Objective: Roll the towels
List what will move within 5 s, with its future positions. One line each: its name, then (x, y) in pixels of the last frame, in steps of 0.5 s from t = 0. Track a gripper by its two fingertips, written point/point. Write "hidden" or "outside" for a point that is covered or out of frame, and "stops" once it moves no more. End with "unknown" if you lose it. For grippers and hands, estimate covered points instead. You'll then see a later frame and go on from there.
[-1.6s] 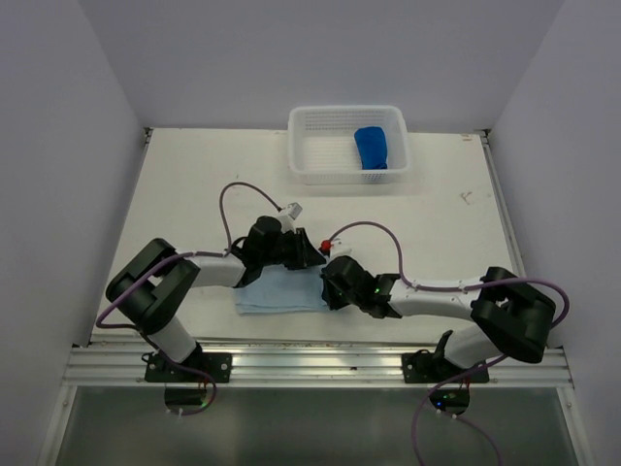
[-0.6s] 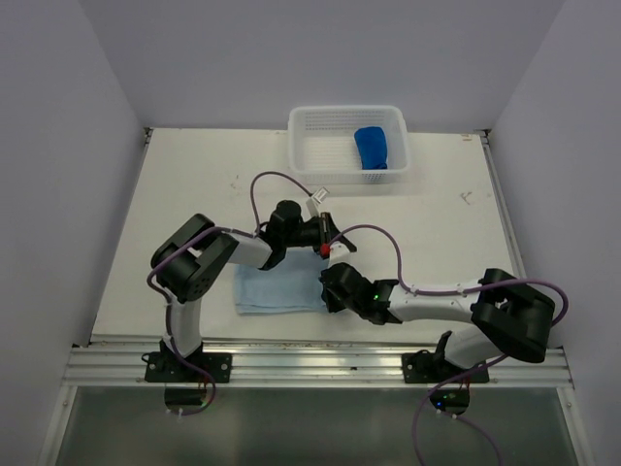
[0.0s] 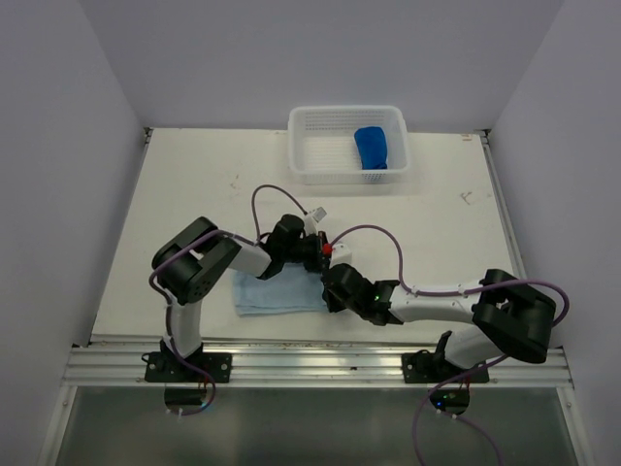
light blue towel: (284, 282) (284, 286) (284, 289) (284, 292) (283, 292) (282, 292) (287, 296) (292, 297) (294, 298) (296, 297) (299, 296)
robot's left gripper: (343, 267)/(344, 267) (338, 263)/(339, 263) (335, 263)/(336, 264) (334, 265)/(334, 265) (333, 266)/(333, 266) (332, 266)/(332, 266) (320, 245)/(320, 245) (324, 242)/(324, 242) (327, 238)/(328, 238) stops
robot's right gripper: (325, 295)/(325, 295) (326, 299)/(332, 296) (333, 288)/(352, 283) (331, 293)/(354, 292) (322, 295)/(341, 296) (330, 296)/(332, 296) (341, 298)/(343, 298) (345, 297)/(347, 296) (345, 294)/(347, 293) (350, 288)/(352, 288) (351, 287)/(353, 285)

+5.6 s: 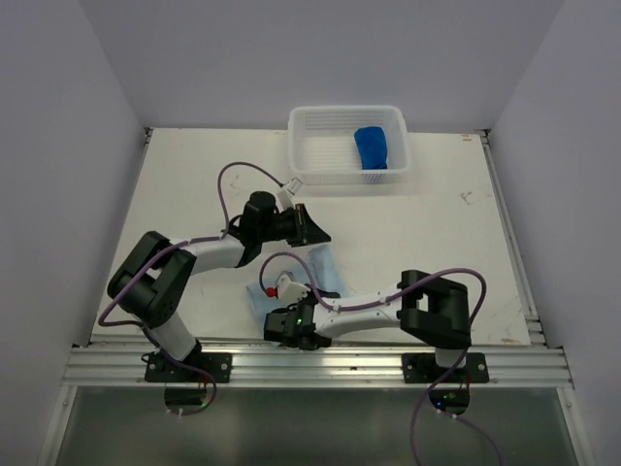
robot's left gripper: (329, 238)/(330, 238) (329, 238)/(330, 238) (337, 238)/(339, 238) (353, 246)/(355, 246) (350, 260)/(351, 260) (337, 272)/(338, 272) (332, 267)/(333, 268) (328, 264)/(329, 264) stops
robot's right gripper: (334, 295)/(336, 293) (339, 294)/(340, 292) (343, 295)/(344, 293) (343, 296)/(344, 294) (344, 297)/(344, 296) (344, 298)/(344, 296) (341, 302)/(342, 298) (337, 316)/(344, 304) (338, 309)/(342, 305) (341, 280)/(352, 279) (341, 293)/(355, 295)

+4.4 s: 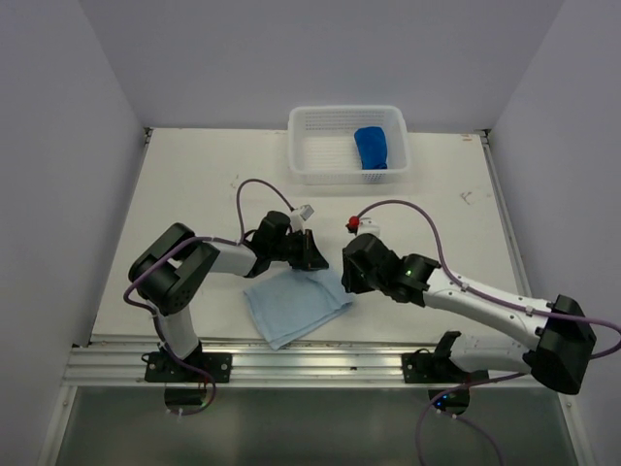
robot's left gripper: (327, 264)/(328, 264) (326, 265)/(326, 265) (325, 266)/(326, 266) (324, 265)/(324, 265) (324, 265)/(324, 265) (324, 265)/(324, 265) (324, 265)/(325, 265) (324, 265)/(324, 265) (326, 262)/(326, 262) (326, 257)/(327, 257) (326, 249)/(327, 249)
robot's right gripper: (343, 280)/(350, 279) (343, 293)/(357, 295) (337, 292)/(351, 295) (345, 285)/(361, 290) (339, 292)/(356, 295) (338, 288)/(355, 291) (331, 294)/(348, 297) (326, 303)/(341, 304) (330, 302)/(336, 301) (330, 308)/(336, 305) (330, 308)/(335, 305)

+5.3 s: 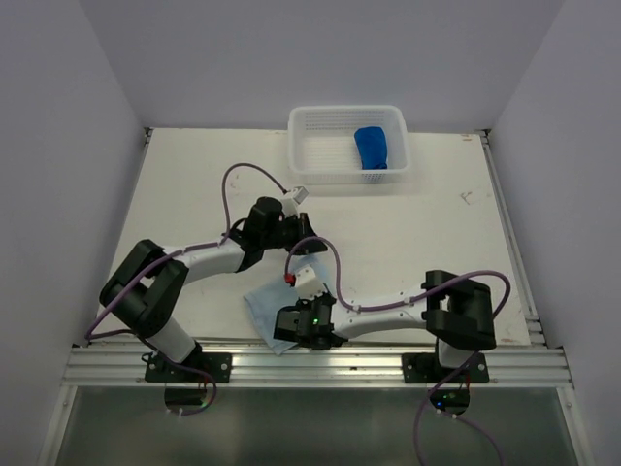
light blue towel: (292, 304) (288, 305) (288, 306) (289, 307) (288, 310) (288, 311) (287, 313) (284, 315) stops
robot's left gripper: (326, 247)/(326, 247) (329, 253)/(329, 253) (330, 258)/(331, 258) (333, 259)/(333, 259) (326, 271)/(327, 272) (321, 275)/(322, 275) (315, 277)/(315, 277) (310, 275)/(311, 275) stops
robot's right gripper: (328, 307)/(333, 304) (324, 310)/(328, 307) (324, 311)/(327, 308) (323, 312)/(326, 309) (323, 313)/(325, 309) (322, 314)/(324, 310) (322, 317)/(324, 312) (323, 324)/(329, 313) (328, 331)/(338, 320) (318, 333)/(326, 325) (323, 297)/(334, 293)

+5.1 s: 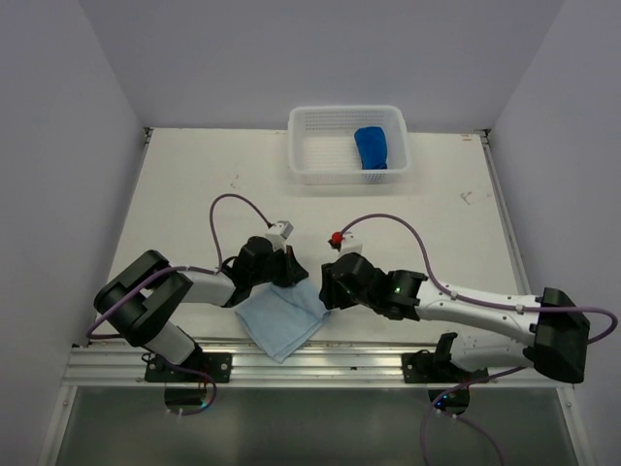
light blue towel: (282, 317) (280, 317) (280, 316) (277, 316) (275, 315) (276, 314) (285, 312) (300, 303) stops
robot's left gripper: (307, 273)/(307, 273) (307, 273)/(307, 273) (306, 273)/(307, 273) (306, 273)/(307, 273) (306, 273)/(306, 273) (308, 263)/(308, 263) (312, 250)/(313, 250) (314, 250)/(315, 250) (317, 249)/(317, 249) (322, 248)/(323, 248) (334, 253)/(334, 253)
robot's right gripper: (320, 296)/(333, 292) (318, 305)/(335, 304) (314, 304)/(332, 304) (306, 308)/(322, 307) (303, 313)/(309, 311) (312, 313)/(316, 312) (315, 314)/(318, 312) (330, 304)/(333, 302) (327, 306)/(329, 303) (326, 308)/(327, 306) (322, 310)/(324, 307)

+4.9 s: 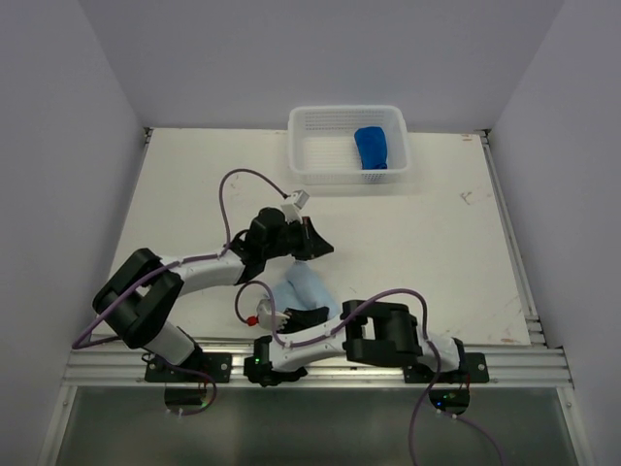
robot's left gripper: (333, 248)/(333, 248) (326, 275)/(327, 275) (321, 278)/(322, 278) (322, 275)/(322, 275) (322, 273)/(322, 273) (321, 273)/(322, 273) (320, 272)/(320, 273) (319, 273)/(320, 273) (319, 274)/(319, 274) (316, 272)/(316, 272) (320, 253)/(320, 253)
robot's right gripper: (324, 310)/(325, 307) (319, 313)/(320, 311) (318, 315)/(319, 313) (319, 322)/(324, 310) (320, 327)/(333, 312) (324, 314)/(346, 303) (320, 298)/(340, 295) (319, 302)/(338, 301) (310, 312)/(327, 309) (314, 309)/(319, 308) (322, 309)/(327, 307)

